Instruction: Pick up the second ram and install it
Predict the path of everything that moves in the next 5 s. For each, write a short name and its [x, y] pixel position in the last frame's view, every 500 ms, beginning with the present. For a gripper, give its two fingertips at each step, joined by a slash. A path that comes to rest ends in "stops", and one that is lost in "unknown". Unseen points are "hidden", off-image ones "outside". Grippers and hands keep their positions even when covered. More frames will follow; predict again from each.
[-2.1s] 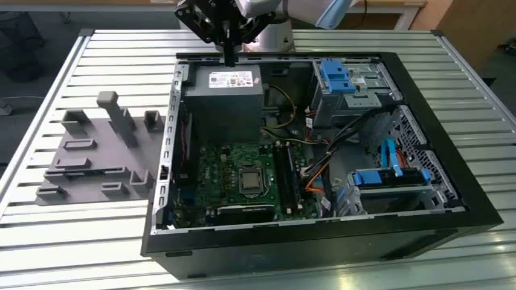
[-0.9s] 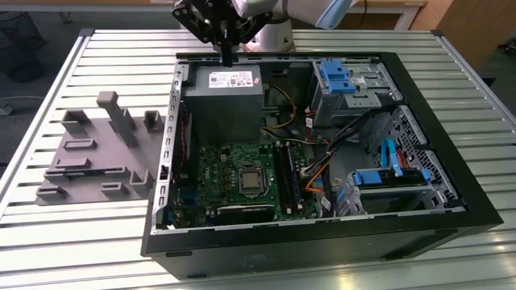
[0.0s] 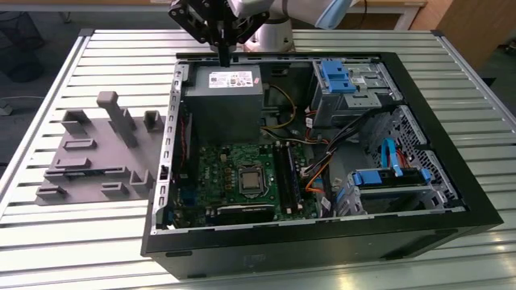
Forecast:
gripper: [227, 73]/[226, 73] [226, 73]/[225, 73] [225, 73]/[224, 73] [224, 73]/[223, 73] [223, 73]/[222, 73] [222, 73]/[222, 73] [221, 73]/[221, 73] [219, 73]/[218, 73] [217, 73]/[216, 73] stops

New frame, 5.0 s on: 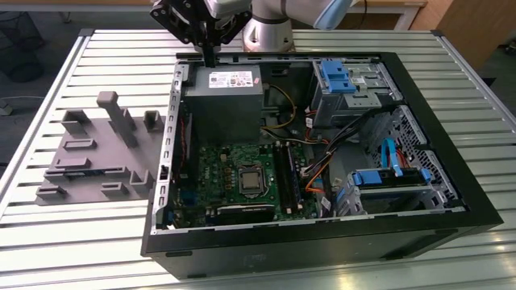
gripper: [213, 74]/[212, 74] [211, 74]/[210, 74] [209, 74]/[209, 74] [207, 74]/[207, 74] [206, 74]/[205, 74] [204, 74]/[203, 74] [202, 74]/[201, 74] [200, 74]/[199, 74] [198, 74]/[197, 74] stops

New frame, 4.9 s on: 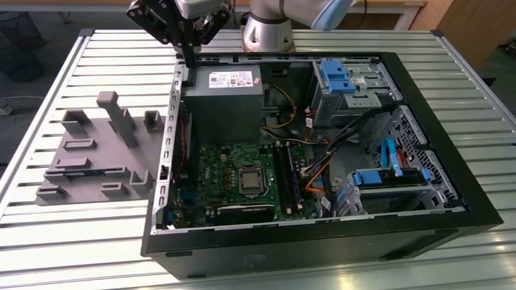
gripper: [194, 74]/[194, 74] [193, 74]/[192, 74] [191, 74]/[190, 74] [190, 74]/[190, 74] [189, 74]/[189, 74] [187, 74]/[187, 74] [185, 74]/[185, 74] [183, 75]/[182, 75] [181, 75]/[180, 75] [179, 75]/[178, 75] [176, 75]/[176, 75]

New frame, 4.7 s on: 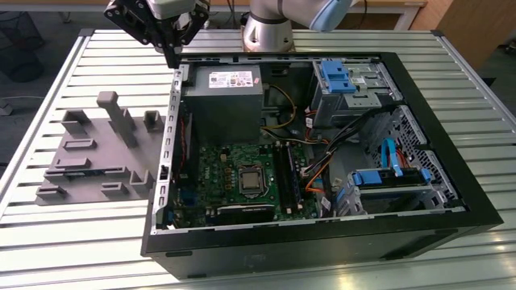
gripper: [178, 75]/[177, 75] [176, 75]/[175, 75] [174, 75]/[174, 75] [173, 75]/[172, 75] [171, 75]/[170, 75] [169, 75]/[169, 75] [167, 76]/[166, 76] [163, 76]/[162, 76] [159, 76]/[158, 76] stops

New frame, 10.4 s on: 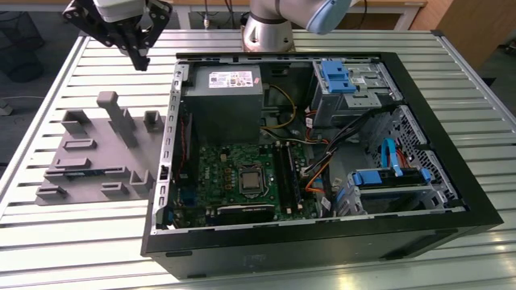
gripper: [146, 77]/[146, 77] [143, 77]/[143, 77] [137, 77]/[136, 77] [129, 78]/[129, 78] [124, 82]/[124, 82] [117, 87]/[117, 87] [103, 90]/[102, 90] [87, 91]/[87, 91] [81, 93]/[81, 93] [78, 97]/[78, 97] [66, 101]/[66, 101]

